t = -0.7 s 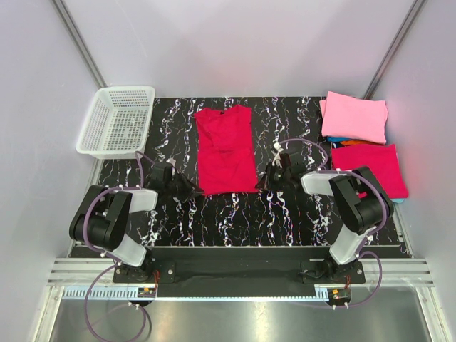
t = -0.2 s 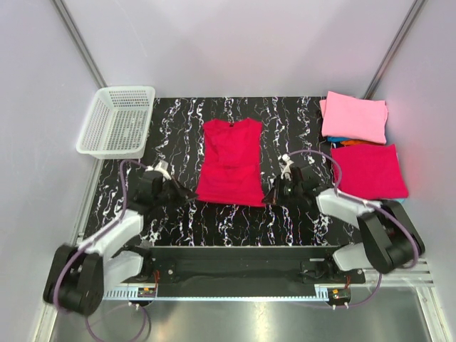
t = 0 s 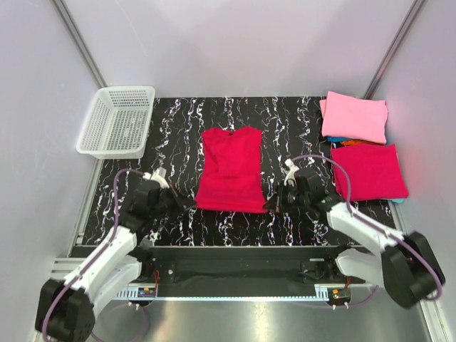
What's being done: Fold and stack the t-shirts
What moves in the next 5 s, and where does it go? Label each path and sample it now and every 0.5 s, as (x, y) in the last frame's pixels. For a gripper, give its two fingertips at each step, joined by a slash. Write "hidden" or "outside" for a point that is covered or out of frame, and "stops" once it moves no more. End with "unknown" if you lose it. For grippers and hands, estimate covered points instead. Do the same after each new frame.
red t-shirt: (231, 171) (234, 178) (235, 178) (236, 173) (237, 165) (237, 162) (237, 162) (236, 162) (236, 162) (233, 162) (229, 162)
robot's left gripper: (195, 202)/(195, 202) (190, 207)/(190, 207) (198, 170)/(198, 170) (210, 149)/(210, 149) (206, 142)/(210, 140) (202, 133)/(211, 128) (222, 154)/(231, 151) (216, 174)/(224, 170) (203, 176)/(212, 174) (194, 175)/(204, 173) (180, 173)/(192, 170)
robot's right gripper: (264, 207)/(264, 207) (270, 215)/(270, 215) (270, 183)/(270, 183) (271, 160)/(271, 160) (265, 144)/(269, 144) (269, 138)/(274, 138) (259, 154)/(261, 155) (255, 181)/(257, 181) (260, 177)/(262, 177) (268, 177)/(275, 179) (260, 163)/(278, 166)

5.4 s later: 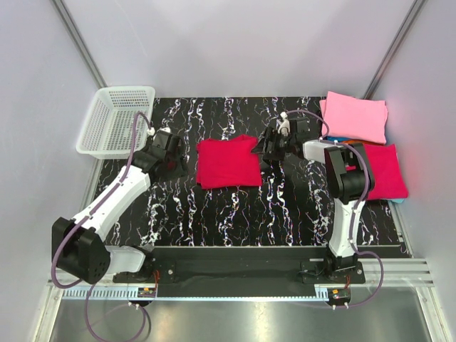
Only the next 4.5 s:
red t-shirt: (229, 162) (224, 164) (224, 166) (253, 164) (301, 161) (343, 161) (366, 161) (371, 163) stops
robot's left gripper: (174, 176)/(186, 172) (172, 177)/(184, 173) (168, 177)/(181, 173) (167, 178)/(179, 174) (166, 177)/(179, 173) (166, 178)/(179, 174) (169, 176)/(182, 172) (170, 177)/(183, 174) (170, 179)/(183, 175) (175, 184)/(192, 180)
robot's right gripper: (252, 153)/(263, 157) (242, 159)/(249, 162) (243, 167)/(243, 167) (274, 163)/(274, 163) (326, 151)/(326, 151) (377, 158)/(377, 158) (399, 154)/(399, 154) (392, 158)/(406, 166) (372, 125)/(394, 139) (301, 152)/(320, 158)

